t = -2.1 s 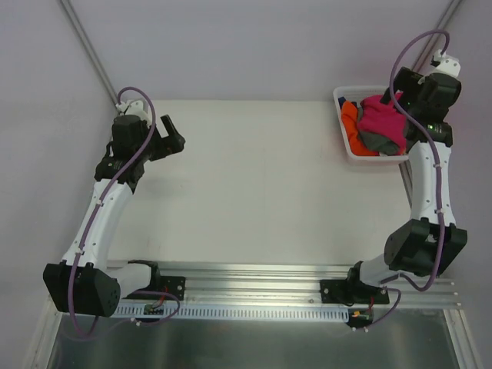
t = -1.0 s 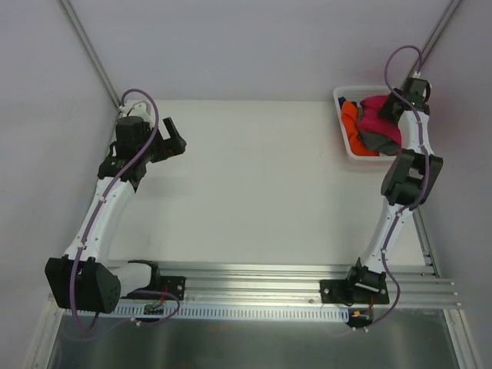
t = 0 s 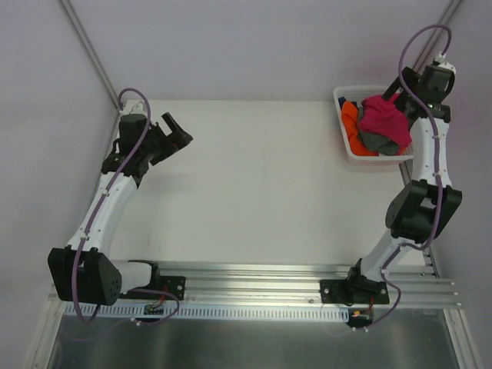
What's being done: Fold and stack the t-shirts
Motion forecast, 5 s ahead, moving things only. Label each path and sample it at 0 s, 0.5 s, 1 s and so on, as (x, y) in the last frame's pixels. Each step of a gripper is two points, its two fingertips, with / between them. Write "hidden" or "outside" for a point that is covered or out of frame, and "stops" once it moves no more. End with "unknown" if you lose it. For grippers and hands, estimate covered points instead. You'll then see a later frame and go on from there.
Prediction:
magenta t-shirt: (384, 121) (384, 121) (384, 121) (384, 121) (384, 121) (384, 121) (391, 106) (417, 57) (409, 66) (403, 71) (395, 73)
robot's right gripper: (388, 94)/(411, 108) (386, 88)/(411, 100) (384, 92)/(409, 105) (384, 103)/(408, 113) (381, 114)/(401, 123) (391, 117)/(392, 117) (399, 103)/(399, 103) (456, 18)/(456, 19) (440, 33)/(440, 33) (429, 36)/(429, 36) (415, 36)/(415, 37)

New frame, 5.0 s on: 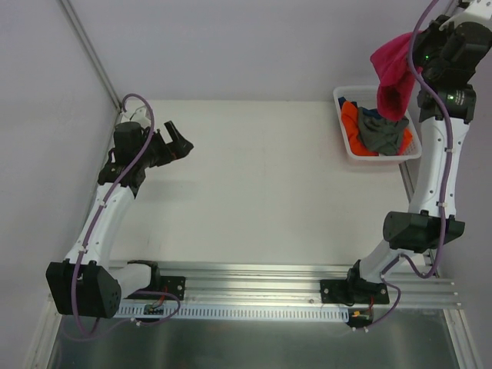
magenta t-shirt: (395, 73) (264, 119) (258, 187) (258, 187) (258, 187) (258, 187) (260, 169) (261, 140) (249, 173) (264, 180) (274, 184)
robot's left gripper: (169, 152)/(192, 144) (155, 158)/(176, 145) (159, 168)/(180, 155) (179, 175)/(201, 166) (204, 180)/(226, 172) (201, 176)/(223, 167) (203, 178)/(224, 170) (175, 163)/(195, 149) (173, 159)/(195, 147) (210, 169)/(232, 161) (220, 161)/(239, 152)
robot's right gripper: (415, 36)/(415, 37) (288, 96)/(288, 96) (248, 166)/(267, 161) (263, 138)/(286, 134) (277, 150)/(296, 152) (277, 162)/(283, 162) (276, 143)/(276, 143) (252, 79)/(252, 79) (267, 170)/(267, 170) (306, 183)/(306, 183) (308, 182)/(330, 186)

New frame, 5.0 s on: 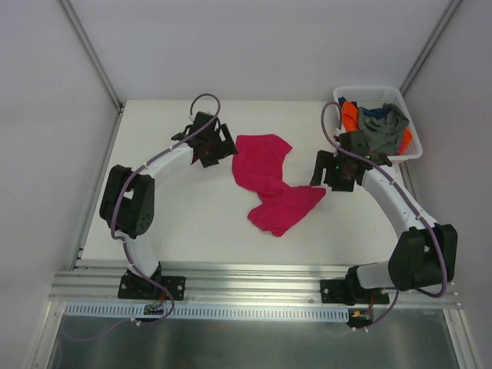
magenta t-shirt: (274, 184) (274, 184) (274, 184) (257, 178) (182, 169) (188, 179) (193, 185) (196, 186) (198, 186) (213, 179) (230, 193)
robot's left gripper: (219, 162)/(238, 153) (229, 174)/(246, 163) (241, 176)/(244, 173) (220, 147)/(221, 146) (212, 127)/(213, 127) (172, 140)/(172, 140) (169, 172)/(169, 171) (168, 172)/(168, 172) (157, 173)/(158, 172) (160, 154)/(161, 154) (191, 151)/(192, 151)
robot's right gripper: (311, 184)/(331, 188) (279, 180)/(300, 174) (288, 178)/(311, 172) (288, 179)/(312, 176) (279, 169)/(301, 166) (227, 180)/(244, 170) (222, 179)/(237, 166) (218, 183)/(229, 174) (238, 168)/(238, 168) (302, 177)/(303, 177) (296, 167)/(306, 168)

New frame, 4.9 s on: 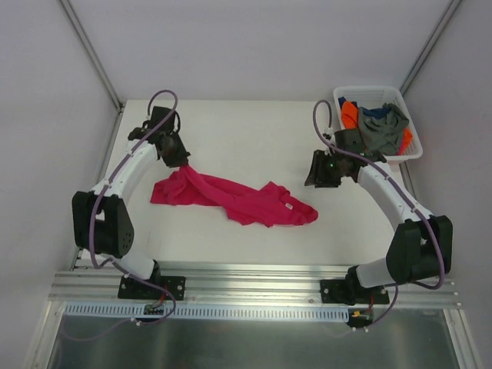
magenta t-shirt: (232, 198) (224, 179) stops
robot's left gripper: (186, 163)/(187, 162) (197, 127)/(200, 126) (175, 167)/(195, 157) (167, 163)/(179, 155) (172, 158)/(181, 150) (174, 163)/(181, 156) (175, 161)/(180, 156) (177, 154)/(178, 153) (179, 143)/(179, 142) stops
robot's right gripper: (305, 183)/(315, 185) (258, 182)/(270, 181) (252, 180)/(267, 178) (252, 180)/(267, 178) (255, 183)/(270, 181) (255, 184)/(270, 182) (256, 184)/(270, 183) (254, 185)/(268, 184) (245, 206)/(258, 200) (253, 205)/(254, 204) (274, 173)/(274, 173)

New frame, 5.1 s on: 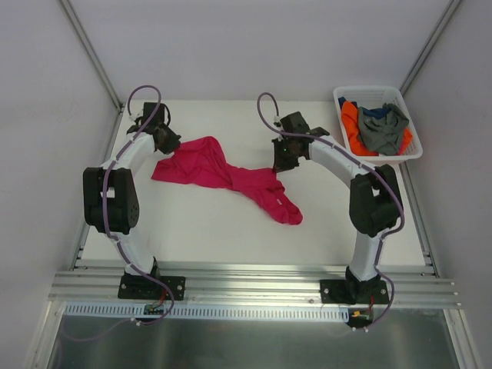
magenta t-shirt: (225, 178) (225, 178) (225, 178) (225, 178) (225, 177) (223, 161) (219, 122) (224, 108) (258, 122) (263, 153) (251, 182)
robot's left gripper: (178, 146)/(178, 145) (179, 147)/(179, 146) (179, 147)/(179, 146) (179, 146)/(179, 146) (179, 146)/(179, 146) (160, 94)/(160, 94) (97, 64)/(98, 63) (89, 69)/(90, 68) (77, 66)/(78, 65) (73, 101)/(74, 101) (52, 148)/(53, 147)
robot's right gripper: (274, 172)/(274, 172) (269, 180)/(280, 181) (267, 186)/(276, 188) (269, 186)/(274, 187) (270, 183)/(270, 183) (291, 99)/(291, 99) (344, 44)/(344, 44) (372, 28)/(372, 28) (440, 25)/(440, 25) (468, 58)/(468, 58) outside

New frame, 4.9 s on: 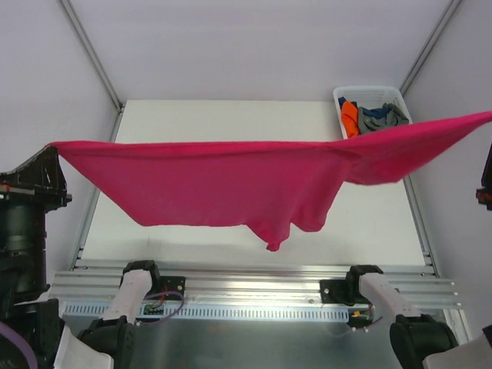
magenta t-shirt: (258, 178) (235, 192) (226, 179) (235, 144) (250, 116) (237, 149) (238, 139) (252, 149) (236, 185) (229, 203) (226, 185)
robot's left gripper: (50, 142)/(51, 142) (93, 125)/(94, 125) (145, 148)/(145, 148) (136, 101)/(136, 101) (63, 84)/(63, 84) (77, 86)/(77, 86) (80, 100)/(81, 100) (72, 109)/(73, 109) (46, 120)/(47, 119) (130, 146)/(130, 145) (141, 128)/(142, 128)
robot's right gripper: outside (404, 83)/(404, 83) (322, 112)/(322, 112) (328, 75)/(328, 75) (442, 58)/(442, 58) (397, 48)/(397, 48) (389, 57)/(389, 57) (421, 73)/(421, 73) (438, 83)/(438, 83) (323, 101)/(323, 101) (301, 105)/(301, 105)

